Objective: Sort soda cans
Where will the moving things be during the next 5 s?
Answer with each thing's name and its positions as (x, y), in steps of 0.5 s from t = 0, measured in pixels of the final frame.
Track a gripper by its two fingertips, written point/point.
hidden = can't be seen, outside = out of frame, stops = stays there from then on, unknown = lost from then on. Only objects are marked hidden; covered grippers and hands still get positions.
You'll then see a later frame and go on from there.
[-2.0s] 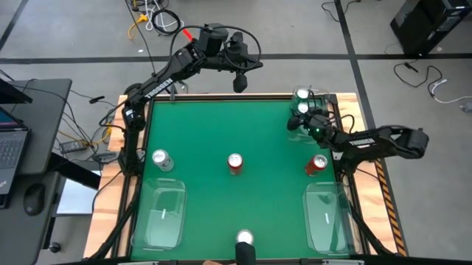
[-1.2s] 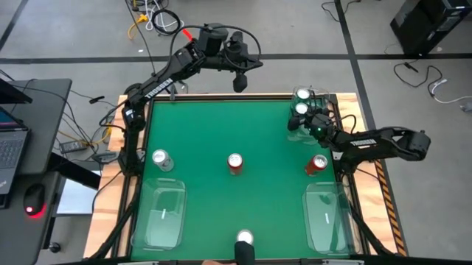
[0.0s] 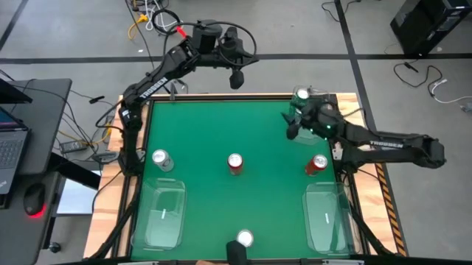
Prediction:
robot's left gripper: (258, 59)/(258, 59) (253, 61)/(253, 61) (252, 62)/(252, 62) (252, 62)/(252, 62) (252, 62)/(252, 62) (252, 62)/(252, 62) (252, 61)/(252, 61) (250, 66)/(250, 66) (248, 73)/(248, 73) stops
robot's right gripper: (281, 113)/(290, 104) (287, 129)/(289, 126) (289, 133)/(293, 127) (294, 136)/(294, 136) (301, 142)/(301, 142) (302, 143)/(302, 140) (298, 142)/(302, 132) (307, 160)/(314, 145) (316, 166)/(323, 150) (317, 171)/(324, 156) (314, 169)/(319, 157)

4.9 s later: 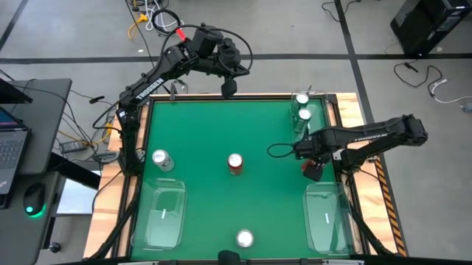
red soda can: (312, 165) (309, 174) (311, 190) hidden hidden (318, 214) hidden hidden (324, 236) stops
robot's right gripper: (314, 170)/(320, 158) (310, 167)/(316, 154) (317, 199)/(324, 186) (321, 208)/(331, 196) (319, 203)/(330, 192) (319, 221)/(329, 210) (326, 236)/(333, 222) (325, 243)/(330, 227) (325, 244)/(332, 225) (331, 248)/(338, 231) (327, 244)/(335, 225)

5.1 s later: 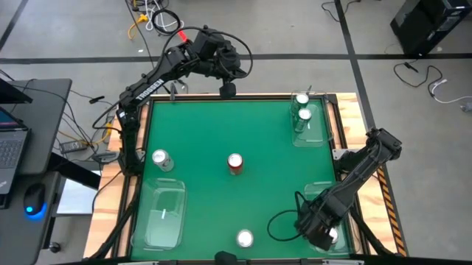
red soda can: (235, 164) (235, 164) (235, 164) (235, 164) (235, 164) (235, 164) (235, 164) (235, 164) (235, 163) (234, 162) (246, 160)
robot's left gripper: (246, 75)/(246, 75) (235, 77)/(235, 77) (237, 77)/(237, 77) (249, 77)/(249, 77) (244, 88)/(244, 88) (225, 116)/(225, 116) (218, 129)/(218, 129) (217, 137)/(217, 137) (216, 132)/(216, 132) stops
robot's right gripper: (329, 239)/(336, 220) (309, 203)/(312, 189) (279, 170)/(279, 169) (263, 160)/(263, 160) (259, 156)/(259, 156) (253, 156)/(254, 154) (250, 159)/(250, 155) (242, 169)/(242, 154) (233, 171)/(234, 155) (223, 170)/(225, 157) (237, 165)/(239, 151)

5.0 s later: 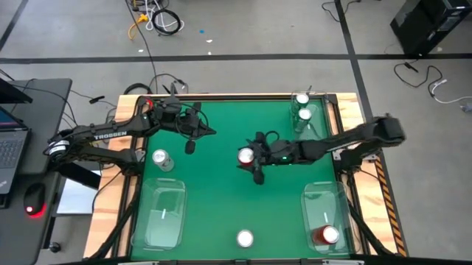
red soda can: (246, 160) (275, 166) (300, 179) (315, 187) (315, 194) (312, 194) (313, 196) (313, 196) (313, 199) (314, 203) (316, 206)
robot's right gripper: (237, 165)/(239, 151) (268, 167)/(273, 153) (290, 184)/(294, 170) (305, 193)/(308, 178) (304, 199)/(307, 185) (302, 200)/(305, 185) (303, 202)/(306, 187) (304, 202)/(306, 187) (302, 204)/(306, 189) (303, 210)/(307, 194) (304, 210)/(307, 196)

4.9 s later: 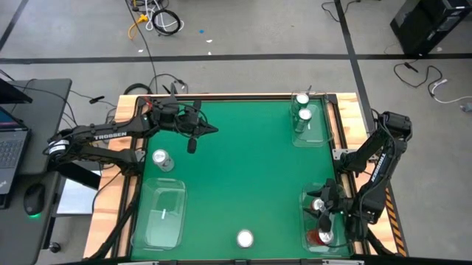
robot's left gripper: (219, 130)/(219, 130) (219, 130)/(219, 130) (218, 130)/(218, 130) (214, 136)/(214, 137) (190, 140)/(190, 140) (176, 153)/(176, 153) (173, 159)/(173, 159) (161, 153)/(166, 158) (157, 152)/(166, 161) (150, 152)/(159, 160) (156, 150)/(165, 158)
robot's right gripper: (304, 209)/(307, 195) (306, 211)/(310, 194) (308, 196)/(311, 186) (284, 176)/(284, 175) (253, 170)/(253, 170) (248, 170)/(247, 169) (248, 180)/(246, 171) stops

